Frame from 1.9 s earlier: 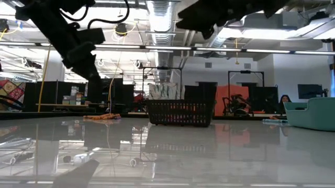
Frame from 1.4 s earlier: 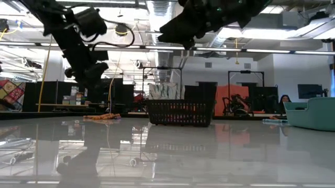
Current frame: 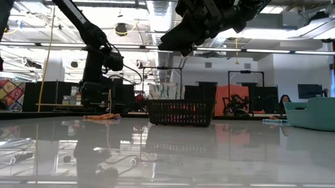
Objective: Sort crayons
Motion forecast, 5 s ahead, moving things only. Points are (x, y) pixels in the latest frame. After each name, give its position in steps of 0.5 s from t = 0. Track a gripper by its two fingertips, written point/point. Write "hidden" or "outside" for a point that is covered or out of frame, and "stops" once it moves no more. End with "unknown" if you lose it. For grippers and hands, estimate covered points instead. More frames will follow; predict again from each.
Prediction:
purple crayon: (100, 117) (100, 117) (100, 117) (100, 117) (100, 117) (100, 117) (98, 116) (96, 115) (114, 99) (138, 97) (162, 95)
purple crayon: (113, 118) (113, 118) (113, 118) (113, 118) (116, 118) (117, 118) (118, 118) (124, 118) stops
robot's left gripper: (85, 107)/(85, 108) (90, 109)/(90, 110) (88, 115)/(87, 116) (88, 121)/(87, 122) (90, 115)/(90, 115) (89, 114)/(89, 114) (89, 114)/(89, 114) (88, 113)/(88, 113) (105, 99)/(105, 99) (153, 80)/(153, 80) (172, 88)/(172, 88)
robot's right gripper: (162, 40)/(160, 47) (165, 43)/(162, 50) (165, 43)/(162, 50) (166, 44)/(163, 51) (166, 44)/(163, 51) (167, 45)/(164, 52) (167, 45)/(164, 52) (167, 45)/(164, 52) (178, 50)/(175, 56) (230, 43)/(226, 48) (249, 20)/(243, 27)

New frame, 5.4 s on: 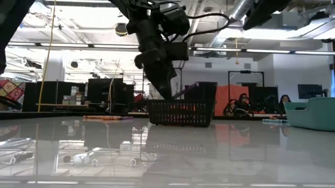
purple crayon: (181, 93) (181, 118) stops
orange crayon: (105, 118) (105, 118) (105, 118) (105, 118) (105, 118) (105, 118) (103, 118) (100, 118) (120, 95) (149, 73) (166, 81)
orange crayon: (111, 118) (111, 118) (111, 118) (111, 118) (111, 118) (111, 118) (115, 118) (118, 119) (122, 119) stops
orange crayon: (114, 118) (114, 118) (114, 118) (114, 118) (114, 118) (114, 118) (118, 118) (121, 118) (125, 118) stops
purple crayon: (124, 118) (124, 118) (124, 118) (124, 118) (124, 118) (124, 118) (129, 118) (134, 118) stops
robot's left gripper: (171, 102)/(170, 102) (172, 102)/(170, 102) (144, 89)/(141, 89) (101, 74)/(98, 74) (99, 105)/(98, 105) (108, 114)/(109, 115) (104, 118)/(105, 118) (98, 119)/(98, 119) (105, 98)/(105, 98) (151, 68)/(151, 68) (165, 74)/(165, 74)
robot's right gripper: (249, 22)/(244, 29) (249, 22)/(243, 29) (250, 22)/(244, 29) (237, 9)/(230, 14) (236, 10)/(230, 15) (231, 25)/(225, 29) (231, 28)/(225, 32) (232, 28)/(225, 32) (233, 29)/(226, 33) (240, 32)/(233, 37) (255, 28)/(247, 35)

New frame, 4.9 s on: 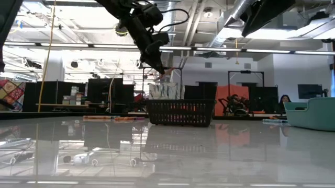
orange crayon: (164, 74) (173, 106) (174, 110) (175, 114) stops
robot's left gripper: (163, 74)/(163, 74) (171, 82)/(171, 82) (173, 90)/(173, 90) (139, 92)/(139, 91) (123, 73)/(122, 73) (104, 80)/(103, 79) (110, 99)/(111, 99) (121, 113)/(123, 114) (121, 118)/(124, 119) (125, 109)/(127, 110) (117, 110)/(119, 111)
robot's right gripper: (251, 28)/(243, 35) (269, 24)/(259, 32) (277, 19)/(266, 27) (275, 21)/(264, 28) (254, 11)/(244, 17) (231, 3)/(222, 9) (190, 28)/(185, 32) (189, 37)/(184, 40) (196, 43)/(190, 46) stops

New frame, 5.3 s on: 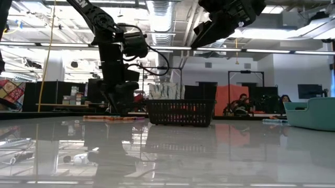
orange crayon: (121, 119) (120, 119) (120, 119) (122, 117) (144, 97) (172, 83) (176, 96) (178, 105) (179, 112) stops
orange crayon: (127, 119) (128, 119) (135, 119) (143, 119) stops
purple crayon: (136, 119) (137, 119) (142, 119) (149, 119) hidden hidden hidden hidden hidden hidden hidden
robot's left gripper: (117, 112)/(119, 113) (110, 120)/(112, 121) (108, 122)/(108, 122) (113, 119)/(113, 119) (134, 102)/(134, 102) (168, 86)/(168, 86) (168, 95)/(168, 95) (172, 94)/(170, 93) (171, 94)/(170, 93) (181, 108)/(179, 108) (184, 119)/(183, 120)
robot's right gripper: (199, 43)/(192, 46) (201, 42)/(193, 46) (199, 41)/(192, 45) (199, 41)/(192, 45) (205, 46)/(198, 50) (237, 43)/(227, 49) (245, 30)/(235, 36) (245, 30)/(235, 37) (245, 31)/(235, 37) (242, 29)/(232, 35) (242, 29)/(233, 35)

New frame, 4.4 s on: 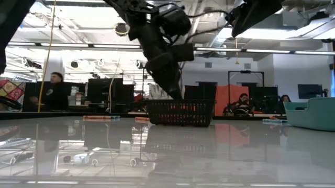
orange crayon: (179, 112) (179, 114) (180, 115) (187, 101) (186, 105) (184, 109) stops
orange crayon: (146, 119) (146, 119) (146, 119) (146, 119) (146, 119) (146, 119) (146, 119) (146, 119) (146, 119) (146, 119) (135, 119)
robot's left gripper: (181, 104)/(180, 104) (184, 119)/(183, 120) (183, 118)/(183, 119) (190, 101)/(190, 101) (185, 91)/(185, 91) (181, 92)/(181, 92) (167, 95)/(166, 96) (152, 86)/(149, 86) (142, 108)/(138, 107) (144, 116)/(139, 117) (130, 124)/(128, 124)
robot's right gripper: (242, 29)/(232, 35) (242, 29)/(233, 35) (244, 38)/(234, 43) (244, 39)/(234, 44) (244, 39)/(234, 44) (243, 38)/(233, 43) (244, 38)/(234, 44) (247, 38)/(236, 43) (248, 39)/(237, 45) (247, 39)/(236, 44) (245, 37)/(234, 42)

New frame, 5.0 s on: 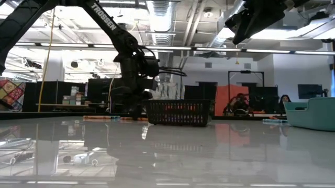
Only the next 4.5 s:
orange crayon: (135, 119) (121, 110) (145, 104) (168, 98) (178, 96) (178, 107) (178, 114) stops
robot's left gripper: (130, 124)/(128, 124) (125, 112)/(125, 112) (174, 75)/(174, 75) (179, 90)/(179, 90) (179, 96)/(179, 96) (179, 96)/(178, 97) (172, 94)/(170, 95) (166, 96)/(160, 98) (164, 101)/(156, 103) (162, 112)/(154, 114)

